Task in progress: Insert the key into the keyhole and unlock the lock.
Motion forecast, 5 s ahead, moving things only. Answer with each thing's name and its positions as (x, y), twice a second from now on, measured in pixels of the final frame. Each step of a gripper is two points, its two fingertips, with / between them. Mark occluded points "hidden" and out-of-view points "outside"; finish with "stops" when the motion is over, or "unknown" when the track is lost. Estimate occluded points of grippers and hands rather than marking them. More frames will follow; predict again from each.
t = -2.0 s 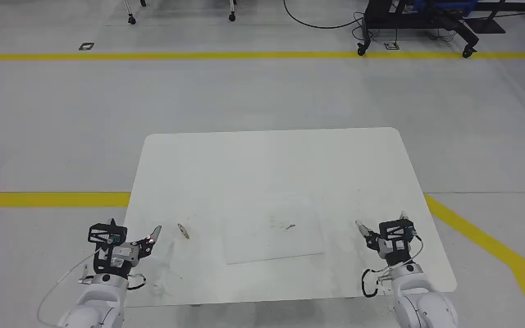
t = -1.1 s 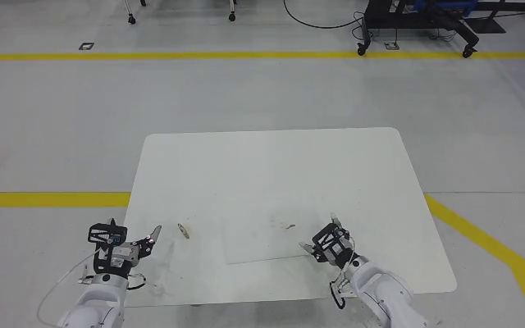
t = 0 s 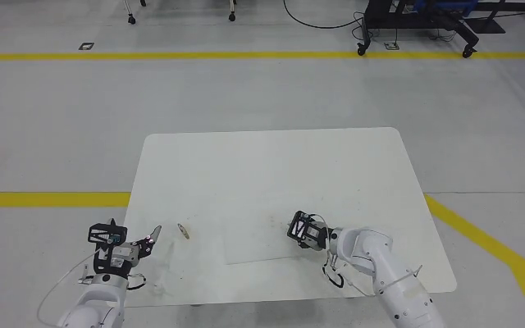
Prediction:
small silver key: (291, 225) (301, 222) (308, 221) (302, 223) (297, 225) (297, 224) (305, 221) (311, 217) (299, 216) (293, 218) (291, 223)
white sheet of paper: (271, 228) (280, 222) (285, 221) (282, 222) (278, 223) stops
robot's left gripper: (110, 221)/(163, 229) (110, 221)/(163, 229) (110, 221)/(163, 229) (167, 197)/(211, 227) (236, 205)/(265, 244) (240, 207)/(266, 245) (240, 200)/(271, 236) (239, 194)/(275, 229) (272, 212)/(278, 241) (282, 214)/(284, 230) (289, 220)/(289, 222)
robot's right gripper: (287, 230)/(288, 227) (297, 225)/(298, 225) (303, 225)/(303, 224) (297, 226)/(298, 226) (294, 227)/(294, 226) (293, 226)/(293, 225) (306, 222)/(306, 221) (314, 214)/(314, 214) (302, 215)/(302, 214) (295, 216)/(295, 216) (292, 218)/(292, 217)

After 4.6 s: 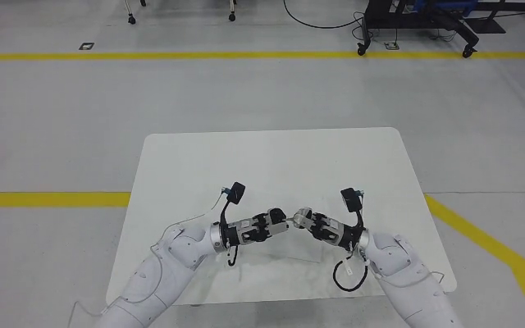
small silver key: (292, 219) (291, 223) (290, 228) (290, 229) (290, 230) (294, 226) (332, 198) stops
robot's left gripper: (285, 216)/(287, 228) (289, 221)/(289, 221) (289, 225)/(289, 225) (289, 226)/(289, 226) (288, 227)/(288, 227) (287, 224)/(289, 229) (229, 193)/(251, 228) (206, 199)/(233, 229) (150, 226)/(188, 232) (161, 225)/(197, 226) (176, 227)/(188, 227)
robot's right gripper: (294, 217)/(294, 217) (292, 218)/(292, 218) (297, 234)/(296, 223) (294, 233)/(293, 231) (290, 235)/(289, 232) (293, 231)/(292, 231) (333, 200)/(333, 200) stops

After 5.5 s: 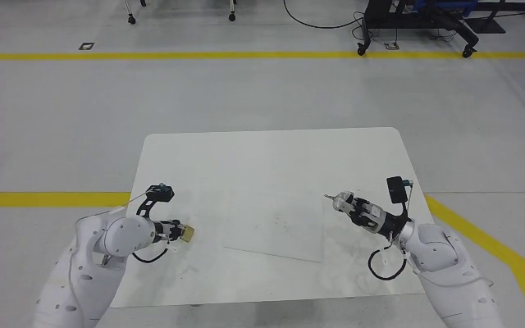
small silver key: (332, 198) (332, 198) (332, 195) (327, 181) (300, 173) (288, 178) (276, 192) (288, 187) (288, 189) (300, 179) (307, 172)
brass padlock: (185, 232) (213, 209) (269, 194) (267, 185) (280, 189) (277, 187) (266, 185) (253, 179) (257, 181) (262, 170) (261, 160)
robot's left gripper: (181, 229)/(182, 229) (205, 204)/(205, 204) (266, 193)/(266, 193) (265, 181)/(265, 181) (278, 186)/(278, 186) (276, 183)/(276, 183) (272, 180)/(272, 180) (259, 173)/(259, 172) (263, 176)/(263, 176) (271, 155)/(271, 155) (269, 149)/(268, 149)
robot's right gripper: (333, 200)/(333, 200) (333, 200)/(333, 200) (333, 200)/(333, 200) (333, 180)/(333, 180) (302, 174)/(302, 174) (290, 178)/(290, 178) (278, 193)/(278, 193) (293, 194)/(293, 193) (292, 193)/(292, 193) (314, 175)/(314, 174) (312, 177)/(312, 177)

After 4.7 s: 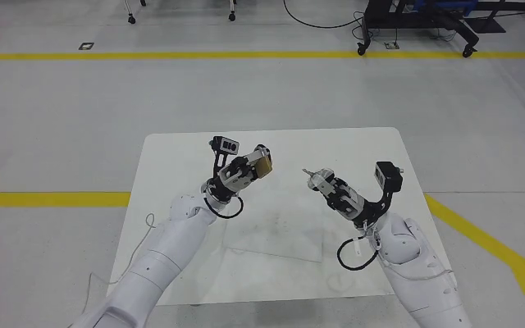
small silver key: (309, 173) (306, 172) (300, 172) (289, 176) (295, 167) (293, 166) (292, 166) (291, 166) (290, 166) (284, 163) (280, 162)
brass padlock: (263, 162) (259, 158) (260, 153) (277, 149) (280, 152) (279, 151) (279, 151) (280, 151) (282, 153) (276, 151) (272, 149)
robot's left gripper: (269, 149)/(268, 149) (269, 149)/(268, 149) (263, 138)/(263, 138) (281, 136)/(281, 136) (284, 139)/(284, 139) (283, 139)/(283, 139) (282, 138)/(282, 138) (283, 139)/(283, 138) (285, 141)/(285, 141) (278, 139)/(278, 139) (273, 137)/(273, 137)
robot's right gripper: (312, 177)/(312, 177) (312, 177)/(312, 177) (300, 176)/(300, 176) (287, 181)/(287, 181) (296, 170)/(297, 170) (292, 169)/(293, 169) (290, 169)/(291, 169) (290, 169)/(290, 168) (289, 168)/(289, 168) (285, 169)/(291, 166) (277, 183)/(305, 167)

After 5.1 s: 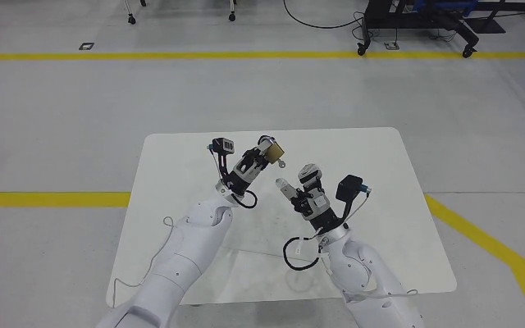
small silver key: (281, 162) (281, 162) (281, 162) (282, 166) (285, 171) (287, 175) (289, 177) (291, 178) (289, 176) (287, 174) (285, 173)
brass padlock: (272, 149) (272, 149) (272, 149) (274, 156) (278, 163) (282, 168) (283, 170) (284, 172) (282, 169) (278, 166) (276, 165)
robot's left gripper: (273, 137)/(273, 137) (273, 137)/(273, 137) (273, 137)/(273, 137) (272, 140)/(272, 140) (280, 154)/(280, 154) (287, 161)/(287, 161) (288, 163)/(288, 162) (290, 166)/(290, 166) (292, 167)/(292, 167) (284, 156)/(284, 156) (278, 155)/(278, 154)
robot's right gripper: (277, 183)/(305, 167) (277, 183)/(305, 167) (277, 183)/(305, 167) (298, 173)/(309, 165) (293, 178)/(293, 178) (287, 176)/(287, 176) (289, 174)/(289, 174) (293, 173)/(293, 173) (292, 172)/(292, 172) (302, 177)/(310, 168) (296, 193)/(336, 161)

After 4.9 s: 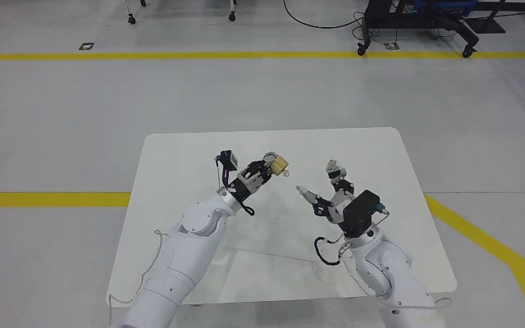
small silver key: (285, 172) (287, 179) (289, 184) (288, 186) (288, 187) (287, 186) (285, 184) (287, 186) (291, 191) stops
brass padlock: (276, 163) (278, 170) (281, 175) (282, 177) (282, 178) (280, 175) (278, 171) (281, 173) (284, 179) stops
robot's left gripper: (278, 155)/(278, 154) (281, 162)/(281, 162) (283, 168)/(283, 167) (284, 169)/(284, 169) (284, 170)/(284, 169) (285, 167)/(285, 167) (282, 163)/(282, 163) (284, 164)/(284, 163) (290, 171)/(290, 170) stops
robot's right gripper: (296, 190)/(331, 162) (287, 206)/(320, 165) (287, 197)/(296, 180) (285, 194)/(289, 186) (287, 191)/(287, 190) (289, 193)/(290, 193) (300, 182)/(304, 177) (290, 204)/(329, 165) (286, 205)/(307, 181) (290, 198)/(296, 191) (290, 196)/(293, 193)

